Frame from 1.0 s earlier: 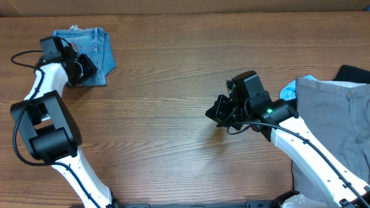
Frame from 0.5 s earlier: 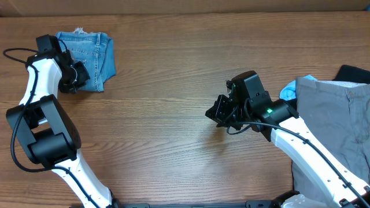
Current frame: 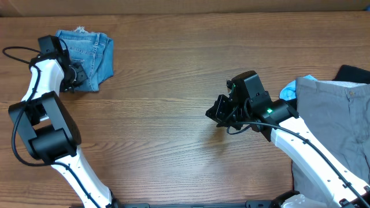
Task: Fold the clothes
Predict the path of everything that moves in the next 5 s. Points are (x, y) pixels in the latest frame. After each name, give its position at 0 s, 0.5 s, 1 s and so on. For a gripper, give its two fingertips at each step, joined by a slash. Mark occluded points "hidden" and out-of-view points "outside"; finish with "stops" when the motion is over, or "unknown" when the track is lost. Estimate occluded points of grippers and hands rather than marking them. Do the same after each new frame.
folded blue denim shorts: (76, 60) (76, 52) stops
robot's left gripper: (79, 83)/(79, 83) (79, 72)/(81, 70) (67, 64)/(79, 59) (55, 59)/(96, 58) (62, 97)/(108, 98) (72, 88)/(115, 85) (77, 83)/(119, 81) stops
robot's right gripper: (206, 114)/(207, 114) (207, 114)/(207, 114) (208, 103)/(208, 103) (219, 60)/(238, 61) (241, 75)/(276, 73) (236, 83)/(269, 82) (253, 84)/(290, 83) (281, 88)/(316, 91) (281, 112)/(312, 114) (275, 114)/(305, 114) (269, 117)/(297, 117)

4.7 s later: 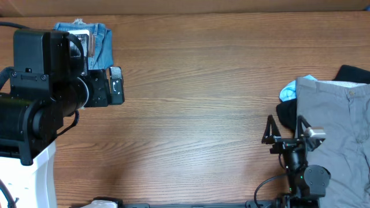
robot's left gripper: (79, 83)/(121, 80) (79, 83)/(121, 80) (79, 83)/(121, 80) (76, 64)/(119, 62) (82, 78)/(123, 83) (96, 115)/(131, 120) (104, 122)/(135, 126) stops

